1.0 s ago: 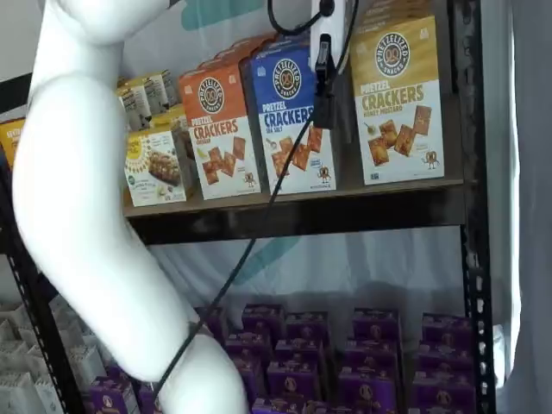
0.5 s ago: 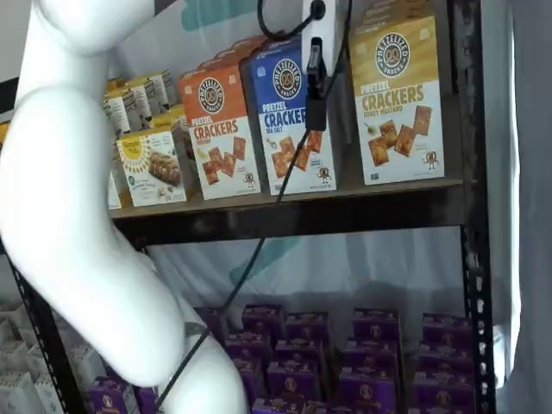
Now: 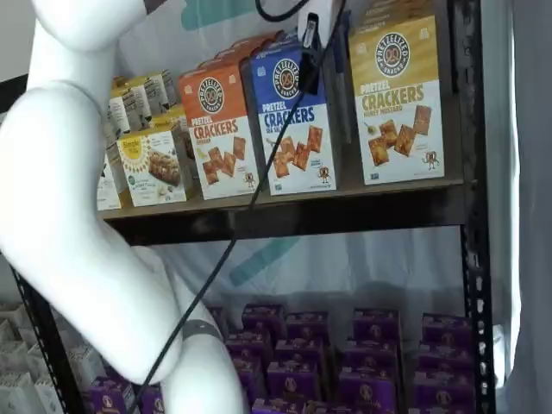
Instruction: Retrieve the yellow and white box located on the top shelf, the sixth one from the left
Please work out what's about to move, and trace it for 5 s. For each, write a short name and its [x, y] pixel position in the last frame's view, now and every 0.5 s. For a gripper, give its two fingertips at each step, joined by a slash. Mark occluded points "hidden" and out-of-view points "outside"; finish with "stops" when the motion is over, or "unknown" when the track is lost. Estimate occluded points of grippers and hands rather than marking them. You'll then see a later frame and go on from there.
gripper: [309, 87]/[323, 47] [326, 59]/[338, 10] [348, 56]/[354, 9] [356, 58]/[360, 18] [365, 61]/[368, 24] [367, 61]/[370, 32] [367, 63]/[370, 38] [368, 69]/[370, 47] [368, 68]/[370, 50] [366, 66]/[368, 51] [362, 63]/[365, 47]

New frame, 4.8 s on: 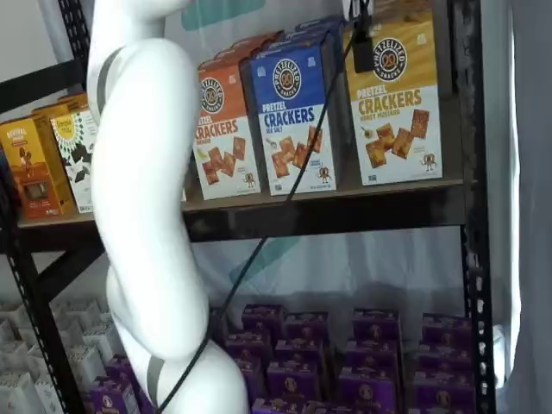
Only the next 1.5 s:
yellow and white pretzel cracker box: [394, 103] [381, 106] [368, 115] [340, 129]
gripper: [365, 65]/[367, 49] [351, 65]/[354, 48] [336, 70]/[341, 53] [306, 85]/[313, 69]

